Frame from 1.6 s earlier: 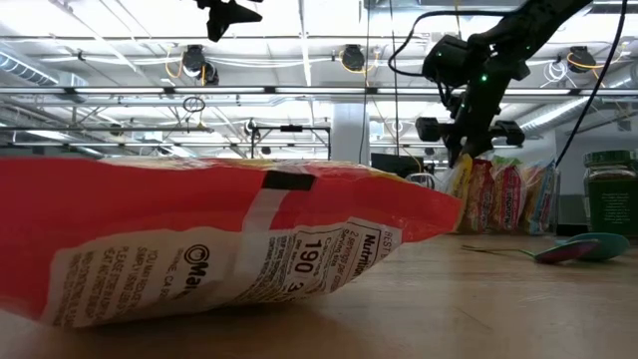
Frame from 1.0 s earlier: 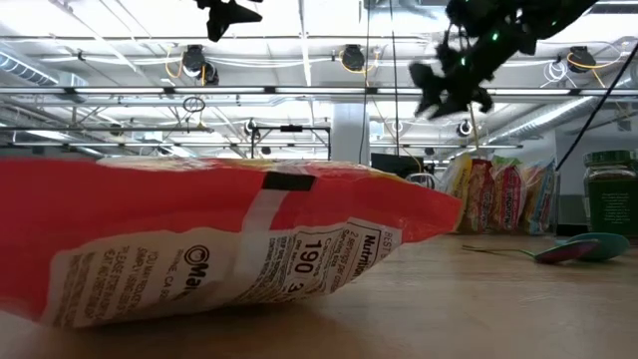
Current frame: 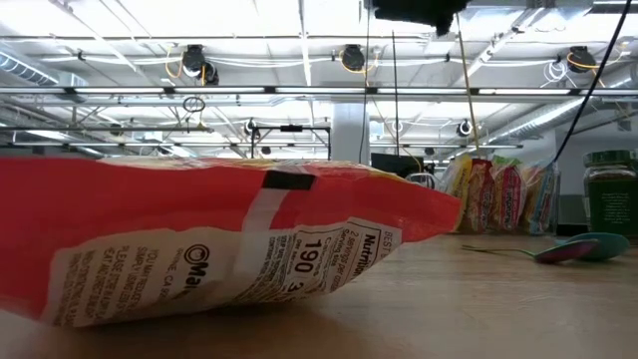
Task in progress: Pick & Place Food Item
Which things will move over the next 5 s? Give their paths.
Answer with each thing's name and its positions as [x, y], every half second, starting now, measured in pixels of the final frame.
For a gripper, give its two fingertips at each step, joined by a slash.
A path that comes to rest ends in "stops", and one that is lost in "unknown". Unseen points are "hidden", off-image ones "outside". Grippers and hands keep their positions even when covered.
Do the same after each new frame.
teal plastic spoon: hidden hidden hidden hidden hidden hidden hidden hidden hidden [584, 58] [532, 51]
teal plastic spoon: [595, 246] [595, 246] [595, 246] [595, 246] [595, 246] [595, 246] [596, 246] [592, 246] [565, 245] [554, 244] [554, 244]
iridescent metal spoon: [546, 251] [546, 251] [546, 251] [546, 251] [546, 251] [546, 251] [546, 251] [544, 251] [535, 251] stops
robot's right gripper: [373, 2]/[376, 14] outside [635, 10]/[587, 29] outside outside outside outside outside outside [586, 15]/[586, 15] [471, 11]/[471, 11]

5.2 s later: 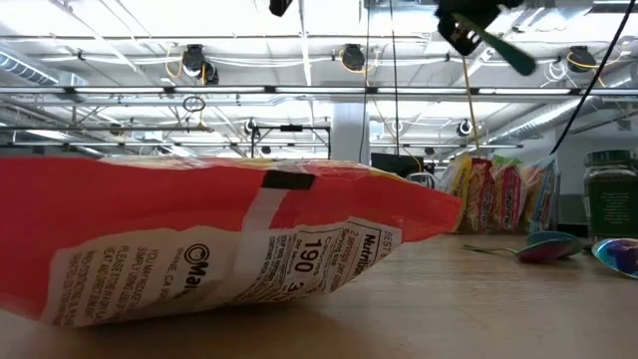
teal plastic spoon: [497, 46] [434, 47] [370, 48] [343, 83] [334, 132] [323, 166] hidden hidden hidden hidden hidden
robot's left gripper: outside outside [292, 19]/[296, 1] outside outside outside outside outside outside outside outside
robot's right gripper: [441, 13]/[441, 13] [379, 23]/[379, 24] [343, 26]/[343, 26] [337, 85]/[337, 85] [326, 132]/[326, 132] [322, 173]/[322, 173] [328, 203]/[328, 202] [326, 202]/[325, 201] [311, 180]/[310, 177] [298, 100]/[301, 103] [282, 15]/[285, 27]

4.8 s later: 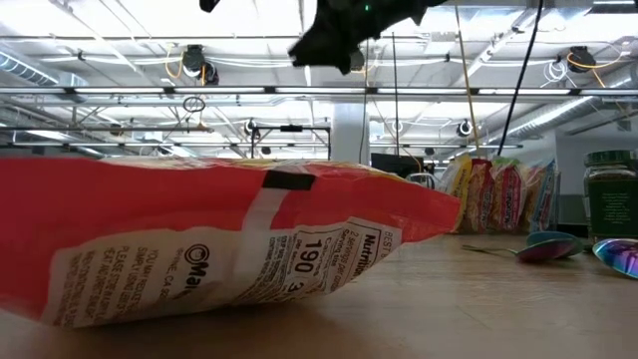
teal plastic spoon: [554, 244] [554, 244] [554, 244] [554, 244] [554, 244] [554, 244] [554, 244] [554, 244] [554, 244] [542, 243] [529, 242]
robot's right gripper: [290, 52]/[293, 61] [297, 0]/[301, 15] outside/[378, 0] [460, 47]/[451, 59] [447, 53]/[441, 64] [441, 30]/[426, 51] [531, 119]/[491, 135] [579, 197]/[534, 204] [565, 240]/[526, 238] [568, 253]/[532, 250] [548, 237]/[516, 233]

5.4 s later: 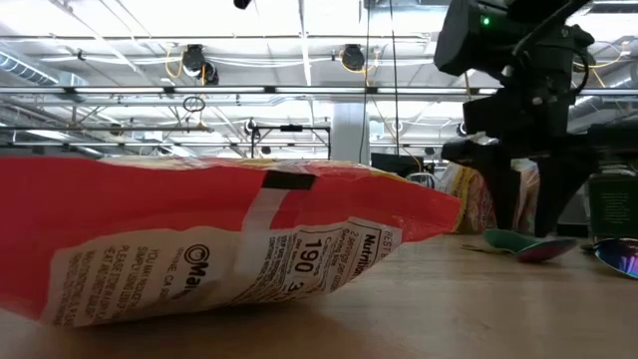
teal plastic spoon: [519, 241] [481, 205] [442, 168] [399, 103] [361, 51] [349, 54] [351, 93] [325, 137] hidden hidden hidden
robot's right gripper: [541, 237]/[511, 234] [544, 250]/[526, 247] [496, 225]/[495, 225] [408, 111]/[407, 112] [361, 54]/[361, 54] [346, 54]/[346, 54] [349, 95]/[349, 95] [326, 136]/[326, 136] [320, 171]/[320, 171] [321, 199]/[321, 199] [330, 214]/[330, 214]

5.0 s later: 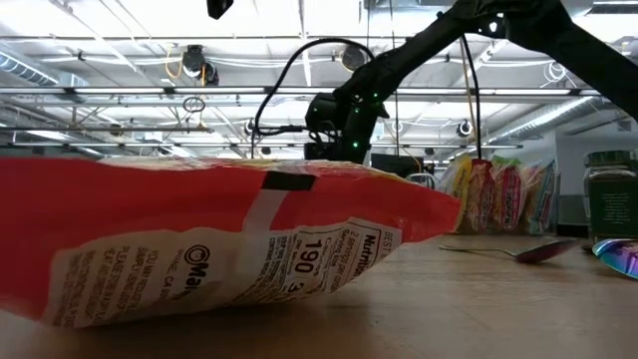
robot's left gripper: outside outside outside outside outside outside outside outside outside outside [247, 4]/outside
robot's right gripper: [330, 214]/[330, 214] [328, 214]/[327, 213] [320, 188]/[320, 186] [286, 73]/[291, 80] outside outside/[352, 1] [409, 17]/[399, 35] [483, 92]/[470, 100] [532, 86]/[528, 92] [523, 64]/[519, 76] [448, 50]/[440, 63]

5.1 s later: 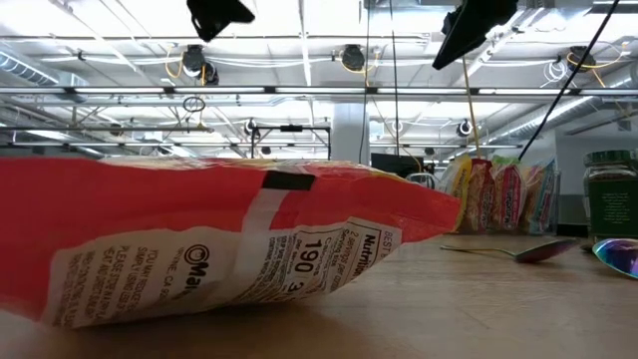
robot's left gripper: [253, 16]/outside [268, 63]/[266, 39] outside outside outside [334, 89]/[353, 55] [296, 137]/[312, 116] [296, 170]/[323, 157] [280, 195]/[305, 189] [281, 220]/[309, 215] [302, 218]/[333, 211]
robot's right gripper: [444, 58]/[437, 68] [453, 66]/[446, 74] [505, 50]/[493, 61] [541, 46]/[522, 58] [557, 59]/[534, 79] [528, 43]/[511, 64] [535, 58]/[517, 76] [537, 61]/[519, 79] [541, 70]/[523, 86] [544, 74]/[525, 89] [545, 77]/[526, 92]

